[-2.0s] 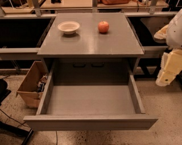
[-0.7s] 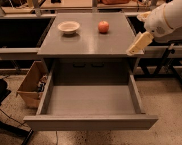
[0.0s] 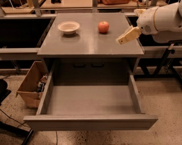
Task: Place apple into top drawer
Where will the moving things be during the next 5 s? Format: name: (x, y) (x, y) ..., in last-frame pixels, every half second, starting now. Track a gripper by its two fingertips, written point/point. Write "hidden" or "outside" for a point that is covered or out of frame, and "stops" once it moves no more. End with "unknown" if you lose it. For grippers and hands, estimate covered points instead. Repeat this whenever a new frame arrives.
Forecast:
red apple: (104, 27) (104, 27) (104, 27) (104, 27) (104, 27) (104, 27) (104, 27) (101, 27) (101, 27) (103, 23) (115, 23)
robot gripper with cream fingers: (117, 41)/(135, 11) (115, 40)/(133, 11) (107, 34)/(125, 10) (96, 25)/(117, 6) (92, 20)/(114, 6) (92, 22)/(114, 11) (92, 25)/(113, 16) (94, 28)/(105, 22) (94, 28)/(104, 22) (96, 24)/(106, 18) (107, 25)/(118, 17)

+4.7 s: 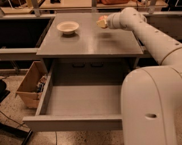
red apple: (104, 22) (121, 23) (138, 24) (148, 46) (149, 51) (141, 57) (121, 74) (104, 84) (97, 87) (94, 87) (94, 87)
robot gripper with cream fingers: (97, 23)/(107, 17) (113, 26)/(124, 17) (128, 29)/(141, 18) (139, 50)/(151, 40) (140, 56)/(153, 45) (132, 62)/(145, 51) (113, 78)/(124, 67) (98, 89)/(106, 78) (91, 92)/(99, 80) (88, 93)/(96, 81) (88, 93)/(96, 81)

